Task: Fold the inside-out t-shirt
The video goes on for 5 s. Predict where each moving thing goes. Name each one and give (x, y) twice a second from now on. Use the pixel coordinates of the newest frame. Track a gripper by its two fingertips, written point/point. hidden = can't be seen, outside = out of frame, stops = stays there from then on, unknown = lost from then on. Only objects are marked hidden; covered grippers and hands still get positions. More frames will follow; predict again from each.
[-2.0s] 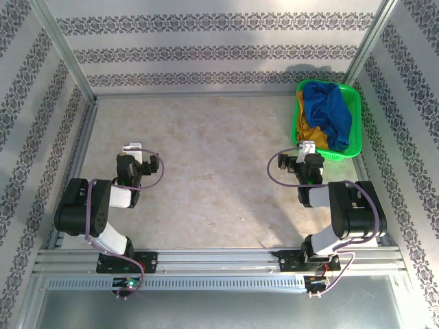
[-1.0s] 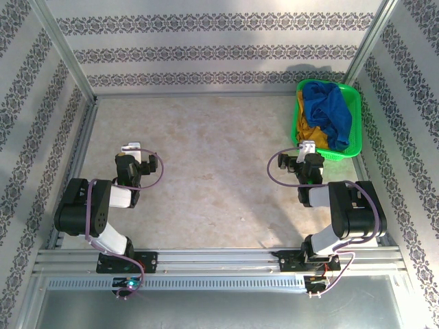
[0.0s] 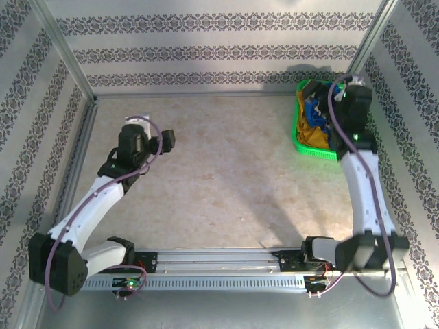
blue t-shirt: (328, 114) (328, 114) (328, 114) (296, 110) (192, 123) (185, 177) (185, 177) (190, 179) (199, 182) (210, 175) (222, 166)
robot's left gripper: (144, 133)/(169, 132) (170, 139)/(195, 138) (175, 140)/(199, 138) (173, 139)/(197, 137) (149, 140)/(173, 132) (148, 153)/(172, 145) (161, 162)/(183, 156) (172, 148)/(195, 144) (203, 159)/(222, 161) (186, 107)/(186, 107) (162, 110)/(164, 109)
robot's right gripper: (312, 86)/(331, 102) (316, 93)/(328, 107) (314, 104)/(319, 111) (294, 68)/(295, 69) (217, 88)/(229, 92) (230, 129)/(250, 133) (203, 177)/(218, 179) (214, 182)/(214, 182) (224, 179)/(224, 179) (259, 127)/(259, 127) (278, 105)/(279, 105)

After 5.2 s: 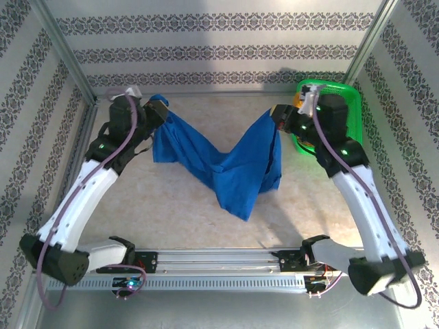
blue t-shirt: (226, 162) (218, 175) (214, 181) (214, 180) (216, 178) (221, 176) (222, 179) (223, 178) (225, 159) (229, 95) (217, 95)
robot's left gripper: (162, 109)/(165, 107) (172, 122)/(190, 111) (156, 166)/(175, 154) (152, 171)/(172, 159) (148, 175)/(169, 162) (154, 170)/(174, 158) (184, 134)/(204, 130) (203, 137)/(217, 138) (191, 104)/(192, 103) (105, 35)/(105, 35) (107, 54)/(107, 54)
robot's right gripper: (272, 109)/(273, 110) (256, 141)/(277, 149) (247, 209)/(261, 214) (236, 218)/(246, 221) (248, 156)/(248, 157) (292, 126)/(292, 127) (286, 180)/(286, 180) (286, 188)/(287, 188) (287, 118)/(287, 118) (330, 35)/(330, 36) (324, 27)/(324, 27)

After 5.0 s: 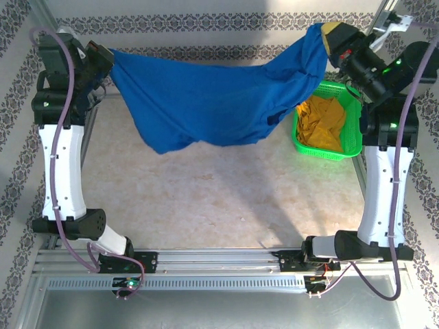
blue t-shirt: (217, 95) (212, 107) (207, 118) (204, 130) (206, 141) (209, 153) (206, 156) (202, 165) (197, 174) (194, 180) (191, 175)
robot's left gripper: (107, 54)/(107, 54) (136, 58)/(136, 58) (106, 43)/(106, 43) (150, 190)/(150, 190) (140, 168)/(156, 155) (165, 135)/(182, 126) (151, 162)/(167, 151) (152, 205)/(167, 189) (181, 139)/(199, 127) (192, 128)/(208, 116) (159, 128)/(172, 113)
robot's right gripper: (325, 27)/(325, 27) (275, 9)/(276, 9) (281, 10)/(281, 10) (267, 193)/(267, 193) (280, 172)/(289, 180) (256, 174)/(262, 179) (247, 164)/(252, 169) (242, 137)/(247, 141) (252, 154)/(257, 157) (246, 166)/(252, 171) (238, 131)/(244, 136)

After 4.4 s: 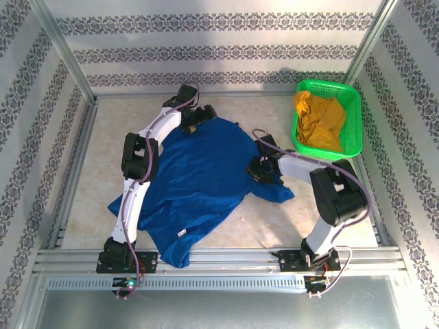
blue t-shirt: (194, 182) (192, 176) (189, 170) (192, 167) (200, 166) (206, 165) stops
robot's left gripper: (195, 129)/(212, 118) (165, 126)/(179, 112) (149, 123)/(161, 106) (156, 181)/(173, 166) (157, 193)/(175, 179) (161, 180)/(182, 171) (179, 191)/(203, 193) (192, 213)/(210, 221) (211, 215)/(223, 220) (211, 220)/(219, 223) (221, 217)/(221, 217)
robot's right gripper: (249, 173)/(255, 178) (234, 135)/(240, 139) (243, 122)/(250, 126) (216, 196)/(223, 198) (230, 198)/(236, 200) (261, 178)/(272, 182) (279, 171)/(300, 180) (270, 211)/(279, 218) (263, 220)/(271, 226) (255, 215)/(263, 220) (253, 215)/(261, 220)

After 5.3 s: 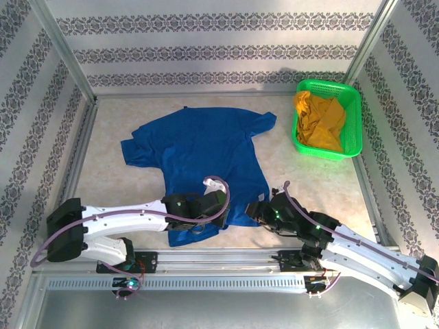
robot's left gripper: (223, 210)/(223, 210) (212, 208)/(222, 210) (216, 221)/(222, 222) (225, 211)/(226, 211) (223, 201)/(223, 201) (219, 196)/(219, 196) (219, 200)/(220, 200) (207, 202)/(224, 211) (216, 206)/(235, 221) (222, 202)/(222, 202) (222, 185)/(223, 185)
robot's right gripper: (247, 211)/(255, 217) (237, 203)/(247, 213) (248, 206)/(257, 217) (244, 207)/(254, 217) (228, 200)/(238, 215) (227, 192)/(231, 211) (229, 192)/(229, 194) (236, 192)/(236, 193) (238, 194)/(238, 195) (237, 190)/(238, 198) (232, 212)/(233, 213)

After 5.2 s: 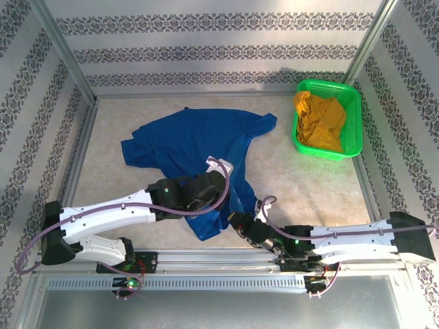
blue t-shirt: (205, 162) (206, 162) (207, 164) (210, 169) (212, 170) (214, 170) (215, 170) (214, 167) (209, 163) (208, 164) (211, 168)
robot's left gripper: (223, 185)/(224, 185) (226, 186)/(226, 186) (233, 186)/(233, 186) (241, 179)/(242, 180) (233, 181)/(234, 181) (256, 184)/(256, 184) (268, 173)/(268, 174) (273, 169)/(273, 169) (273, 164)/(273, 164) (262, 160)/(262, 160) (261, 175)/(261, 175)
robot's right gripper: (229, 217)/(229, 218) (230, 219)/(230, 219) (234, 204)/(235, 204) (223, 192)/(224, 193) (227, 184)/(227, 184) (208, 175)/(212, 179) (199, 161)/(209, 172) (199, 151)/(216, 163) (203, 147)/(223, 156) (214, 161)/(224, 165) (219, 166)/(219, 166)

